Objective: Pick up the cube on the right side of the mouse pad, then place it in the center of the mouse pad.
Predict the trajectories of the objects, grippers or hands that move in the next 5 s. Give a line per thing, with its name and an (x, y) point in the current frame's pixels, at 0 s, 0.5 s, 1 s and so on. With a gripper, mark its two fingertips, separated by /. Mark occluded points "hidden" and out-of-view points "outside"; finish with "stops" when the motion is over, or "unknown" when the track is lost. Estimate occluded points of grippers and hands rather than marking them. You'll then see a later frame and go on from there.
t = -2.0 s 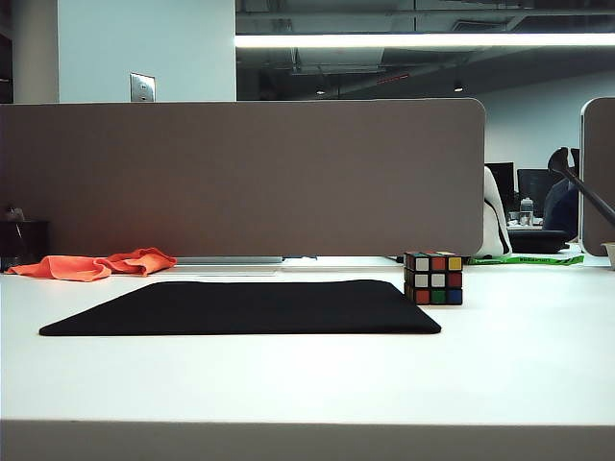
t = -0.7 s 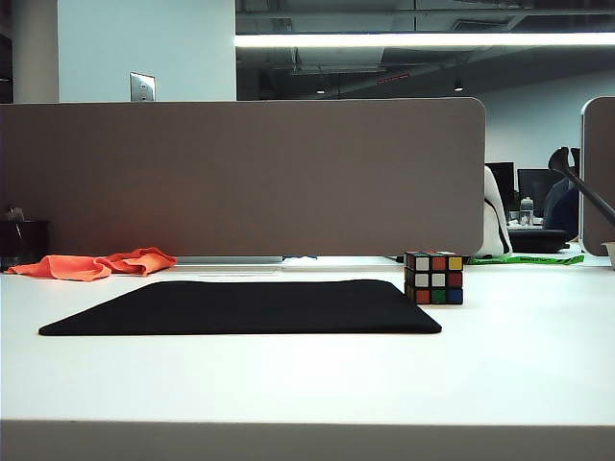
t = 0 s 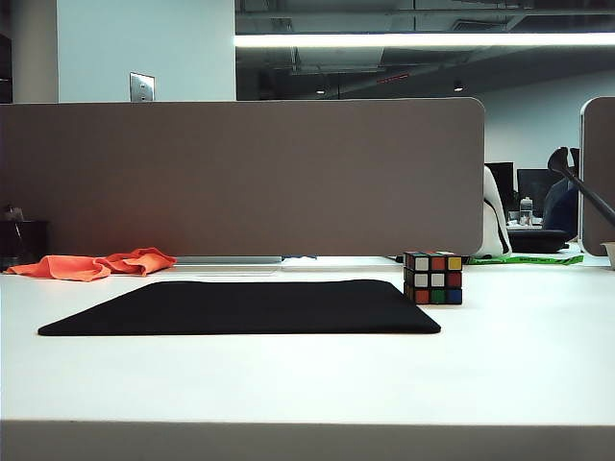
Rubik's cube: (433, 278) (433, 278) (433, 278) (433, 278) (433, 278) (435, 278) (442, 279) (441, 274) (434, 258) (339, 229) (247, 202)
robot's left gripper: outside outside (11, 91)/(11, 91) (80, 102)/(80, 102) (81, 96)/(81, 96) (85, 94)/(85, 94) stops
robot's right gripper: outside (490, 101)/(494, 101) (469, 163)/(472, 163) (403, 189)/(462, 190) (398, 237)/(461, 238) (405, 254)/(468, 255) (406, 282)/(472, 284) (412, 288)/(456, 288) (408, 268)/(449, 269) (326, 190)/(364, 195) (216, 212)/(261, 217)

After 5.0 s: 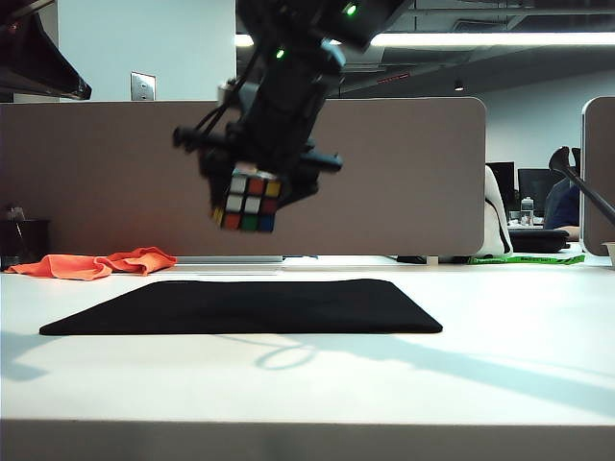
Rubik's cube: (246, 201) (262, 222) (263, 215) (266, 231) (268, 240) (265, 242) (265, 246) (263, 260) (271, 258) (263, 267) (265, 270)
robot's right gripper: (218, 209)/(262, 214) (235, 227)/(279, 234) (238, 219)/(281, 230) (240, 235)/(284, 244) (243, 245)/(287, 253) (237, 252)/(281, 259) (238, 251)/(281, 258) (237, 264)/(281, 271) (245, 257)/(288, 265) (235, 267)/(278, 276) (238, 271)/(280, 280)

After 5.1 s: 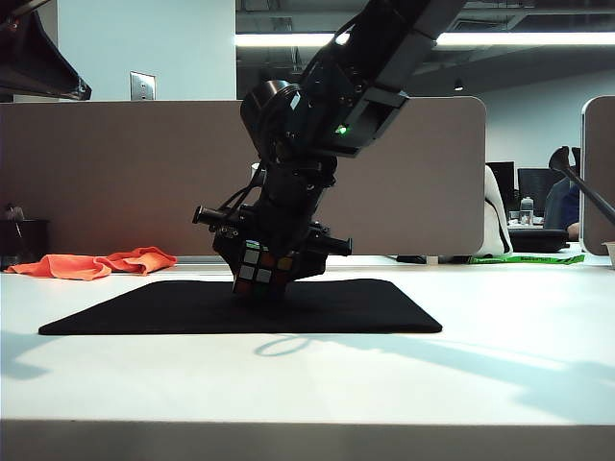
robot's left gripper: (86, 93)/(86, 93) (86, 93)/(86, 93) (86, 93)/(86, 93) (86, 91)/(86, 91) (88, 74)/(88, 74) (80, 50)/(80, 50) (42, 37)/(42, 37) outside outside outside outside
robot's right gripper: (238, 271)/(280, 281) (241, 271)/(285, 281) (232, 261)/(286, 274) (256, 191)/(308, 203) (410, 120)/(413, 120) (522, 87)/(526, 87) (606, 95)/(610, 96) outside outside outside outside

